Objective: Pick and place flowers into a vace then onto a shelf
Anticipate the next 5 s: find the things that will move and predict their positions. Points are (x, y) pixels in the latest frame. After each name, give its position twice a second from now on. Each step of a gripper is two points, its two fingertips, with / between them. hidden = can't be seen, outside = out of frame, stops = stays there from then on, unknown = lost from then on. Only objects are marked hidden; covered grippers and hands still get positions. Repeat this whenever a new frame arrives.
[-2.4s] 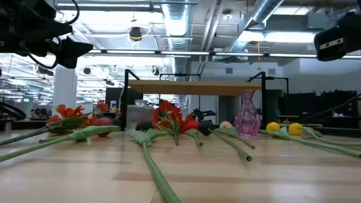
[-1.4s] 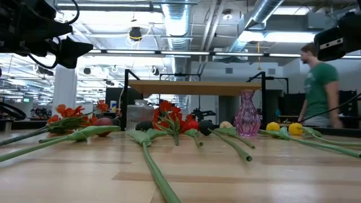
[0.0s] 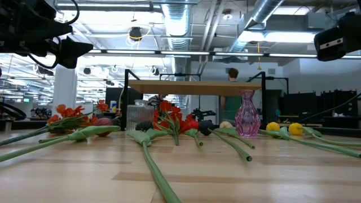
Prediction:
robot's left gripper: (92, 48)/(73, 31) (92, 48)/(73, 31) (92, 48)/(73, 31) (92, 48)/(73, 31) (92, 48)/(73, 31) (92, 48)/(73, 31) (92, 48)/(73, 31) (92, 48)/(73, 31) (96, 47)/(80, 36) (95, 48)/(80, 34) (96, 42)/(81, 25)
robot's right gripper: (342, 24)/(342, 24) (342, 24)/(342, 24) (342, 24)/(342, 24) (342, 24)/(342, 24) outside outside (292, 43)/(292, 43) (299, 43)/(299, 43) (299, 44)/(299, 44) (299, 44)/(299, 44) (298, 52)/(298, 52)

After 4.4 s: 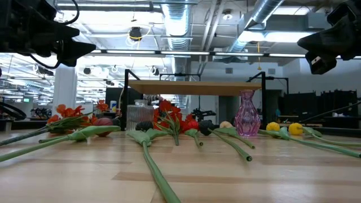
robot's left gripper: (95, 48)/(80, 34) (96, 44)/(81, 28) (92, 26)/(71, 6) (89, 20)/outside (86, 11)/outside (95, 7)/outside outside outside outside stops
robot's right gripper: (299, 44)/(299, 44) (298, 48)/(298, 48) (294, 64)/(294, 64) (295, 65)/(295, 65) (288, 65)/(288, 65) (282, 62)/(282, 62) (256, 57)/(256, 57) (258, 70)/(258, 70) (303, 115)/(303, 115) (304, 120)/(304, 120) (316, 126)/(316, 126)

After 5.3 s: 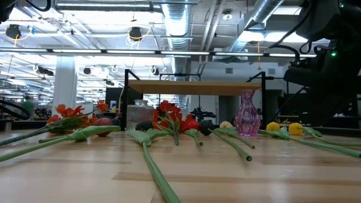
yellow tulip: (320, 136) (320, 136) (321, 136) (322, 136) (324, 135) (327, 133) (327, 125) (317, 104) (302, 75) (288, 47) (273, 30)
robot's right gripper: (315, 126)/(317, 126) (307, 125)/(313, 126) (311, 132)/(319, 131) (314, 143)/(321, 142) (318, 143)/(320, 143) (325, 143)/(325, 143) (350, 125)/(350, 125) (334, 108)/(334, 108) (310, 73)/(310, 73) (286, 46)/(286, 46) (264, 23)/(264, 23)

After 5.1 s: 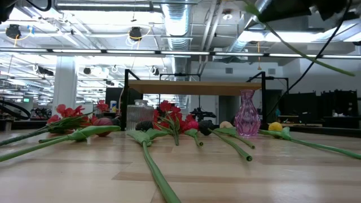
yellow tulip: (270, 27) (246, 16) (222, 5) (210, 9) (211, 13) (213, 17) (214, 19) (215, 21) stops
robot's right gripper: (260, 20)/(261, 20) (245, 10)/(245, 10) outside outside outside outside (211, 2)/(211, 2) (210, 1)/(210, 1) outside (210, 1)/(210, 1) (209, 3)/(209, 4)

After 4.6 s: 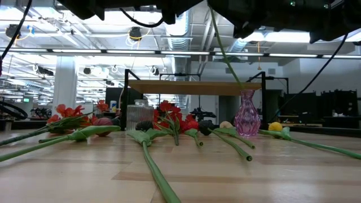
yellow tulip: (215, 24) (215, 24) (198, 17) (182, 10) (148, 22) (143, 29) (144, 33) stops
robot's left gripper: outside outside outside outside (153, 1)/(153, 1) (148, 12)/(148, 12) (152, 24)/(152, 24) (151, 26)/(152, 26) (151, 27)/(151, 26) (152, 23)/(152, 23) (149, 24)/(149, 24)
robot's right gripper: (209, 2)/(209, 3) (209, 3)/(209, 3) outside/(208, 6) (211, 3)/(207, 14) stops

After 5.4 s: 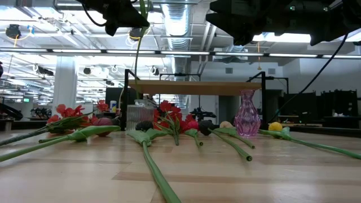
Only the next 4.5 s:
yellow tulip: (141, 37) (141, 37) (140, 39) (139, 43) (139, 52) (139, 56) (123, 56) (106, 61) (102, 62) (101, 61)
robot's left gripper: (149, 27)/(149, 26) (149, 27)/(149, 26) (147, 30)/(147, 30) (147, 31)/(147, 31) (145, 34)/(146, 31) (140, 42)/(141, 39) (128, 39)/(129, 35) (118, 32)/(119, 28) (118, 24)/(119, 21) outside
robot's right gripper: (211, 7)/(207, 17) (211, 7)/(207, 17) (211, 7)/(207, 17) (211, 7)/(207, 17) (211, 8)/(207, 17) (211, 8)/(207, 17) (211, 9)/(207, 18) (211, 9)/(207, 18) (211, 9)/(207, 18) (212, 24)/(208, 33)

